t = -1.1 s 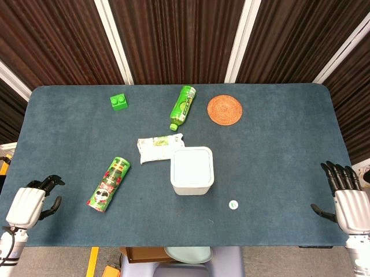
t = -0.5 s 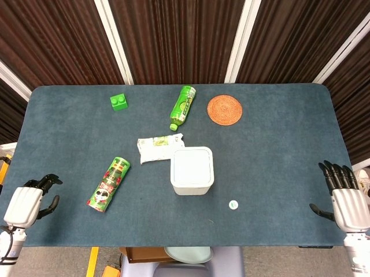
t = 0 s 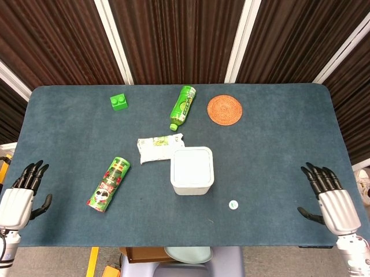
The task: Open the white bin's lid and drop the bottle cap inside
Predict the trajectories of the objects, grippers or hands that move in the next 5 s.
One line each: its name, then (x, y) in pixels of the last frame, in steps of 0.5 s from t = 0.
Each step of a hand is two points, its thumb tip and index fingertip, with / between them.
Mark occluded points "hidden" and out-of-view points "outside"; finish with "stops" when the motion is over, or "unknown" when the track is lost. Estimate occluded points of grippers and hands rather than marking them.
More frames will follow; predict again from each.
right robot hand: (298, 208)/(301, 167) (271, 210)/(261, 170) (246, 195)/(232, 175) (221, 193)/(208, 177) (210, 190)/(198, 175) (216, 185)/(203, 168) (254, 199)/(242, 181) (264, 210)/(254, 190) (256, 214)/(247, 196) (248, 214)/(240, 198) (243, 213)/(236, 200)

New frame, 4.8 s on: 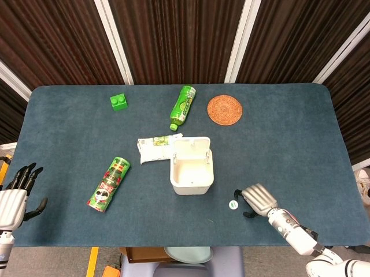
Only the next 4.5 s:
white and green bottle cap: (233, 205) (233, 205) (233, 205) (235, 206) (237, 200) (229, 187) (206, 172) (197, 176) (194, 178) (194, 178)
right robot hand: (244, 214)/(236, 199) (242, 213)/(235, 200) (240, 212)/(233, 200) (238, 212)/(233, 202) (239, 205)/(236, 196) (231, 193)/(229, 182) (210, 176)/(207, 162) (218, 174)/(212, 147) (273, 181)/(278, 146) (302, 192)/(309, 154)

